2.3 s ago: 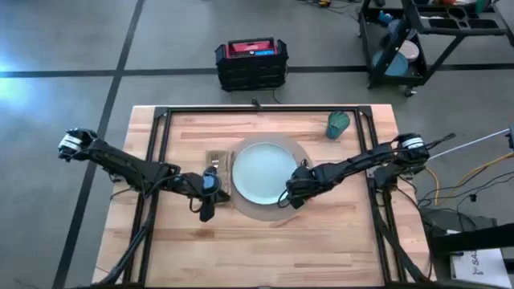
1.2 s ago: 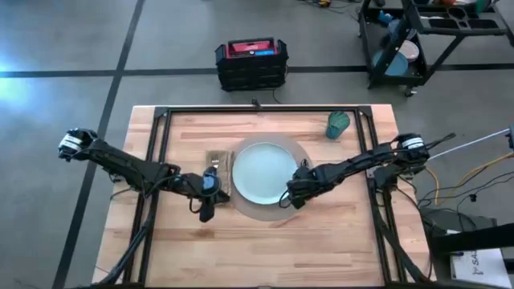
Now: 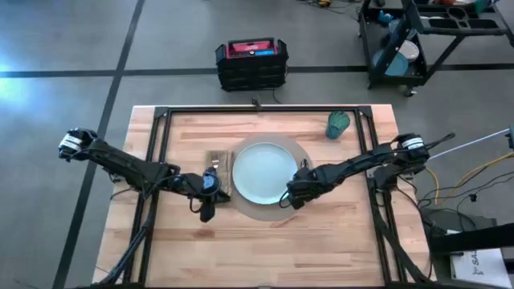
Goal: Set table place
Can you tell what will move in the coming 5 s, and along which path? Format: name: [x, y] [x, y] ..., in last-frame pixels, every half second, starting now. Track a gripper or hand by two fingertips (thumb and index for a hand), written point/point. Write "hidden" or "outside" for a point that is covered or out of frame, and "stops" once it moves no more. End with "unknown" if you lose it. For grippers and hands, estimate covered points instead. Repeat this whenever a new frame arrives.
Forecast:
green textured cup: [337, 124] [337, 124] [337, 124] [337, 124] [337, 124] [337, 124] [321, 129] [308, 133] stops
left gripper: [230, 197]/[230, 201] [230, 197]/[230, 201] [230, 197]/[230, 201] [232, 195]/[231, 198] [232, 192]/[231, 195] [231, 192]/[230, 195] [231, 192]/[230, 195] [228, 190]/[227, 193] [213, 180]/[212, 184] [204, 175]/[203, 178] [214, 185]/[214, 188]
right gripper: [309, 189]/[303, 192] [309, 190]/[299, 197] [313, 177]/[304, 186] [329, 140]/[318, 151] [341, 121]/[328, 132] [342, 123]/[329, 133] [327, 128]/[314, 138] [316, 132]/[304, 141] [324, 131]/[315, 141] [330, 139]/[324, 150] [311, 173]/[309, 184]

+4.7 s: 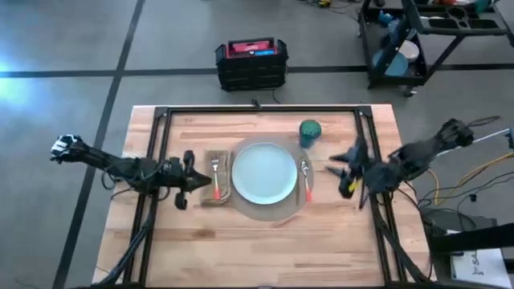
left gripper: [212, 179]/[211, 182] [216, 189]/[215, 191] [218, 168]/[218, 170] [210, 168]/[210, 171] [203, 168]/[202, 171] [195, 169]/[194, 172] [199, 171]/[199, 174] [203, 174]/[203, 176] [204, 178]/[204, 180] [204, 183]/[204, 185] [203, 185]/[203, 188]
right gripper: [329, 157]/[325, 168] [300, 184]/[299, 194] [300, 173]/[299, 181] [306, 170]/[306, 178] [313, 168]/[313, 174] [320, 165]/[320, 171] [320, 168]/[320, 174] [320, 171]/[320, 176] stops

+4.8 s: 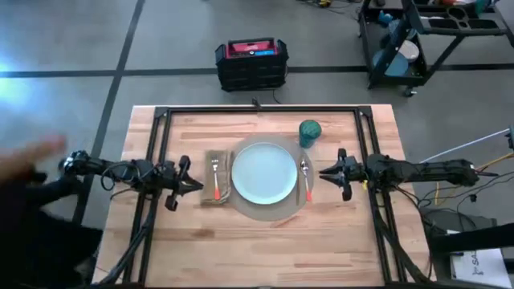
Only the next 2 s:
human hand: [58, 140]/[66, 143] [82, 79]/[83, 86] [97, 43]/[94, 51] outside outside

